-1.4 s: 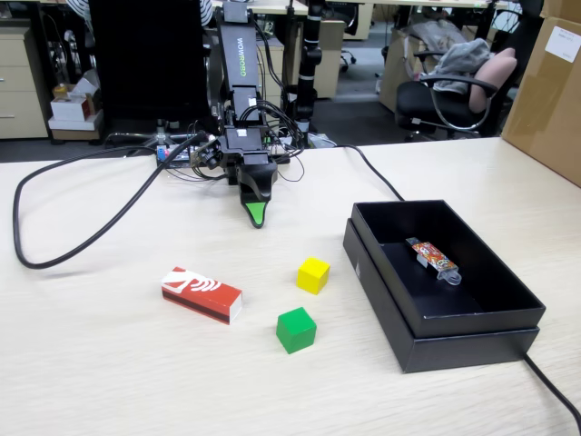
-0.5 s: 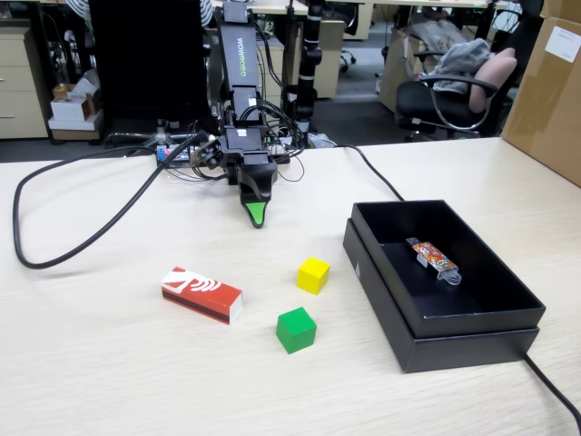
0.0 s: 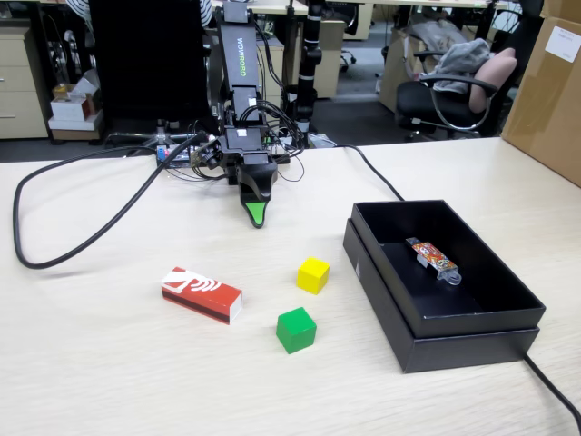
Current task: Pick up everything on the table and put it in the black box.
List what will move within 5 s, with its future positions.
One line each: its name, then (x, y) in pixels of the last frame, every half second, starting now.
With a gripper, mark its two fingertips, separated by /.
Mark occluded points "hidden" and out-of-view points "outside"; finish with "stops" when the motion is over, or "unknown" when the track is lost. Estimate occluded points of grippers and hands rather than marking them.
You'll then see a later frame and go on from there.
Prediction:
yellow cube: (313, 275) (313, 275) (313, 275) (313, 275) (313, 275) (313, 275) (313, 275) (313, 275) (313, 275) (311, 274) (322, 237)
black robot gripper: (258, 227)/(258, 203) (257, 226)/(261, 207) (257, 224)/(264, 211) (259, 224)/(271, 217) (270, 228)/(293, 232) (280, 231)/(316, 246) (293, 242)/(338, 266) (300, 259)/(344, 285) (301, 269)/(334, 293) (301, 270)/(321, 288) (310, 232)/(332, 248)

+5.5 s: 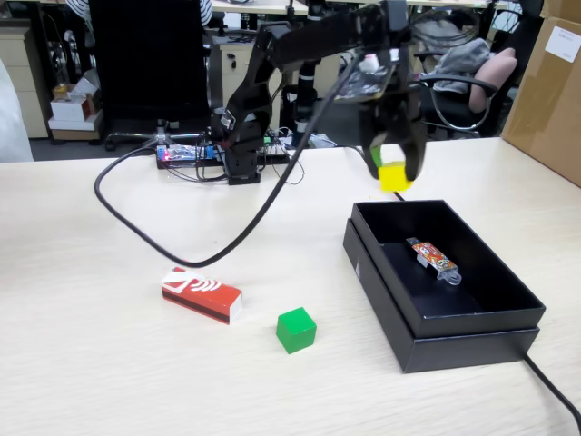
yellow cube: (395, 176) (400, 206) (389, 247) (380, 243) stops
red and white carton: (202, 295) (186, 302) (177, 303) (177, 303) (177, 303) (177, 303) (177, 303) (203, 288) (246, 264) (290, 239) (362, 214)
black robot gripper: (378, 178)/(411, 180) (384, 203)/(417, 213) (382, 212)/(425, 212) (378, 162)/(418, 159) (267, 183)/(290, 182) (195, 250)/(180, 277) (184, 271)/(154, 303) (204, 269)/(176, 300) (245, 250)/(231, 278) (285, 231)/(285, 255) (350, 210)/(369, 229)

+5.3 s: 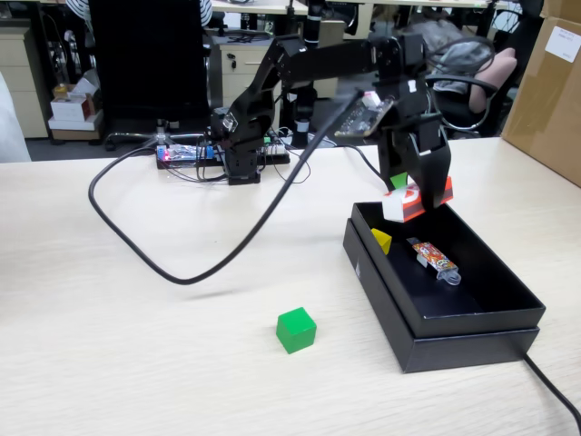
red and white carton: (418, 199) (415, 249) (414, 259) stops
green cube: (296, 330) (296, 330) (296, 330) (296, 330) (296, 330) (296, 330) (294, 326) (319, 266) (374, 214) (405, 199) (402, 209)
black robot gripper: (399, 197)/(430, 213) (402, 226)/(445, 230) (386, 218)/(423, 223) (327, 255)/(351, 266) (300, 294)/(319, 313) (292, 318)/(308, 342) (288, 323)/(297, 346) (309, 268)/(323, 286) (360, 219)/(383, 232) (390, 205)/(418, 215) (369, 215)/(395, 223)

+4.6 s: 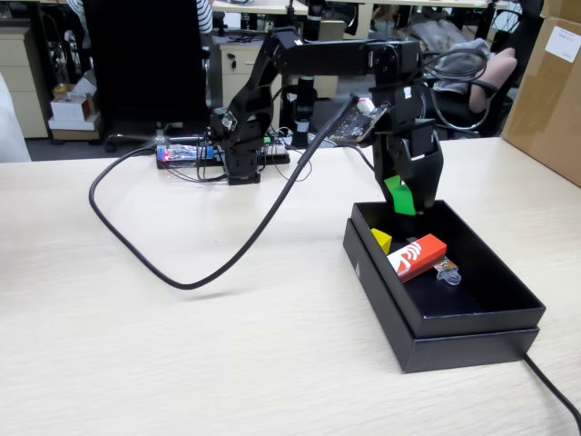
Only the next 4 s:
green cube: (409, 198) (400, 212) (391, 226) (381, 241) stops
black robot gripper: (395, 204)/(423, 213) (362, 217)/(388, 226) (330, 230)/(353, 238) (297, 243)/(318, 250) (273, 230)/(288, 229) (265, 228)/(280, 218) (261, 229)/(276, 209) stops

